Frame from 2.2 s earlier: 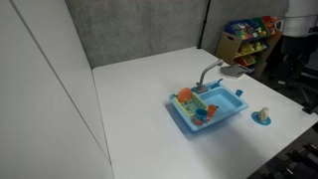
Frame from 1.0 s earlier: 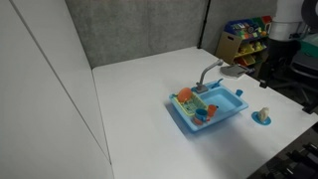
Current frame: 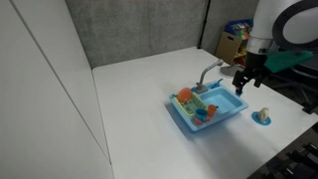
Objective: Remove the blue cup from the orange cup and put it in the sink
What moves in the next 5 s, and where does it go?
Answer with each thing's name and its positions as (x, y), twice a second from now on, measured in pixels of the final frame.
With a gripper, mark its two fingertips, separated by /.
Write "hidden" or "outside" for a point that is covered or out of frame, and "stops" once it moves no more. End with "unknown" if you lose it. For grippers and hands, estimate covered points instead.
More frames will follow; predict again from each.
gripper: (257, 87)/(239, 93) (242, 94)/(224, 99) (230, 101)/(214, 106) (223, 102)/(207, 106) (218, 103)/(202, 107) (216, 105)/(201, 109) (217, 105)/(202, 109) (219, 106)/(203, 110) (218, 107)/(204, 111) (217, 110)/(203, 115) (212, 115)/(205, 118)

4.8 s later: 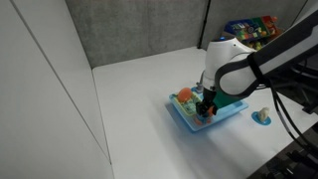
blue cup with handle: (202, 116) (203, 117) (204, 114) (203, 110) (204, 103) (209, 94) (217, 90) (227, 89) (225, 97) (225, 102) (222, 105)
gripper: (214, 114)/(203, 118) (209, 115)/(208, 116) (209, 111)/(208, 112) (209, 108)/(208, 109) (206, 102)/(205, 102) (212, 92)/(211, 93) (226, 87)/(225, 87) (233, 88)/(232, 88) (230, 97)/(229, 97) (230, 102)/(229, 102) (228, 104)/(226, 104)

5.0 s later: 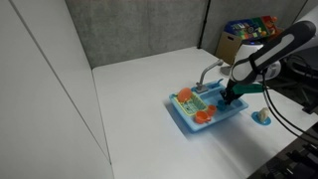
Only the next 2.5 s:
gripper: (228, 104)/(226, 104) (230, 96)/(220, 96) (238, 84)/(223, 85) (253, 72)/(235, 75) (272, 54)/(253, 59) (305, 32)/(281, 38)

